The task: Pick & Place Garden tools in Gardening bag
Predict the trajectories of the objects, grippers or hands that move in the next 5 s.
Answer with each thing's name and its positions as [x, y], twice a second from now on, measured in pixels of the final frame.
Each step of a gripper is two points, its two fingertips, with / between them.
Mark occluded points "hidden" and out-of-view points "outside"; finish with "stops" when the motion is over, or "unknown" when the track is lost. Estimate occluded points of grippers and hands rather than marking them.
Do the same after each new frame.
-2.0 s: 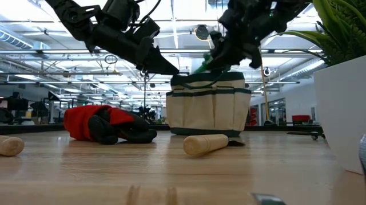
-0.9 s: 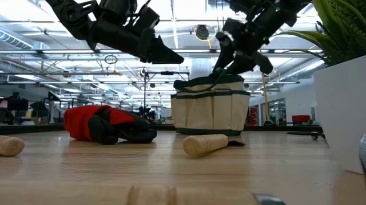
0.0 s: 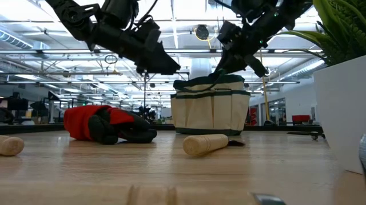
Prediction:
cream and green gardening bag: [210, 105] [210, 105] [210, 105] [211, 105] [211, 105] [218, 102] [210, 96] [199, 95] [193, 99] [190, 106] [190, 106]
robot's left gripper: [176, 71]/[180, 68] [175, 81]/[179, 77] [182, 85]/[184, 84] [187, 74]/[187, 74] [185, 81]/[185, 80] [190, 73]/[190, 72] [191, 72]/[191, 72] [190, 73]/[190, 73] [186, 78]/[187, 78] [187, 80]/[187, 80] [187, 62]/[188, 58]
robot's right gripper: [215, 76]/[215, 75] [216, 77]/[216, 77] [218, 81]/[218, 81] [225, 96]/[225, 96] [226, 81]/[226, 81] [236, 101]/[236, 101] [227, 106]/[227, 106] [217, 110]/[217, 110] [219, 76]/[219, 76] [225, 67]/[224, 63] [229, 72]/[227, 69]

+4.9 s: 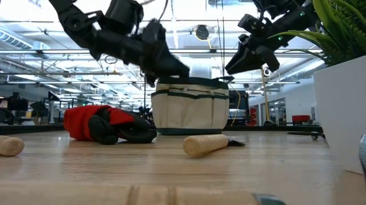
robot's left gripper: [188, 71]/[189, 68] [185, 38]/[186, 34] [190, 48]/[192, 47] [204, 86]/[204, 86] [206, 108]/[206, 108] [205, 121]/[205, 121] [205, 122]/[205, 122] [205, 119]/[205, 119] [205, 95]/[206, 94] [181, 46]/[182, 43] [146, 24]/[146, 21]
robot's right gripper: [228, 71]/[226, 68] [227, 76]/[224, 72] [223, 76]/[221, 72] [223, 76]/[222, 72] [223, 76]/[222, 72] [224, 77]/[222, 73] [224, 77]/[222, 73] [225, 78]/[223, 74] [224, 77]/[222, 74] [224, 77]/[222, 73] [221, 72]/[220, 69]

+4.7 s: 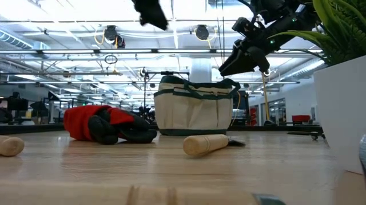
robot's left gripper: [166, 30]/[167, 26] [139, 26]/[139, 22] [113, 53]/[114, 52] [102, 80]/[102, 78] [87, 84]/[83, 81] [51, 78]/[48, 70] outside outside outside outside outside

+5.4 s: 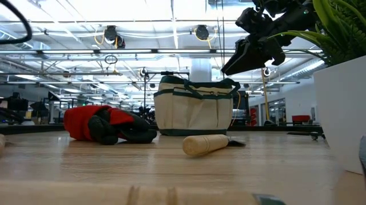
wooden-handled trowel: hidden [14, 96] [33, 98] [64, 94] [93, 85] [123, 75] [151, 63] [175, 50] [188, 42] [192, 56] [192, 73]
robot's left gripper: outside outside [13, 109]/[13, 108] [63, 108]/[62, 108] [82, 109]/[81, 110] [119, 82]/[119, 82] [145, 73]/[145, 74] [173, 60]/[174, 60] [185, 48]/[186, 48] [189, 72]/[191, 73] [181, 91]/[182, 92]
robot's right gripper: [226, 73]/[223, 71] [226, 73]/[223, 71] [226, 73]/[223, 71] [226, 73]/[223, 71] [226, 73]/[223, 71] [226, 73]/[223, 71] [226, 73]/[223, 71] [229, 64]/[229, 63] [233, 56]/[233, 56] stops

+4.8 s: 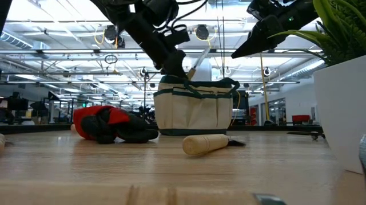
robot's left gripper: [187, 83]/[189, 84] [174, 100]/[175, 100] [182, 95]/[181, 96] [180, 95]/[180, 97] [189, 98]/[189, 101] [190, 92]/[189, 94] [188, 86]/[188, 88] [188, 89]/[188, 91] [193, 82]/[190, 87] [194, 88]/[191, 91] [186, 98]/[183, 102]
robot's right gripper: [233, 56]/[233, 56] [233, 56]/[233, 57] [233, 56]/[233, 57] [233, 56]/[233, 57] [225, 52]/[225, 53] [223, 64]/[224, 64] [229, 75]/[230, 76] [226, 82]/[227, 81] [226, 81]/[226, 81] [225, 80]/[225, 80] [223, 77]/[223, 77]

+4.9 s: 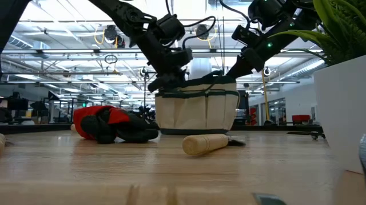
robot's left gripper: [189, 96]/[186, 100] [188, 105]/[187, 106] [188, 106]/[186, 108] [189, 81]/[187, 86] [169, 58]/[169, 59] [155, 67]/[153, 66] [140, 59]/[133, 56] [98, 43]/[82, 35] [36, 83]/[3, 78] [29, 96]/outside [9, 140]/outside
robot's right gripper: [224, 79]/[224, 79] [218, 71]/[218, 71] [218, 71]/[218, 71] [218, 71]/[218, 71] [218, 72]/[218, 72] [218, 71]/[218, 71] [218, 67]/[217, 68] stops

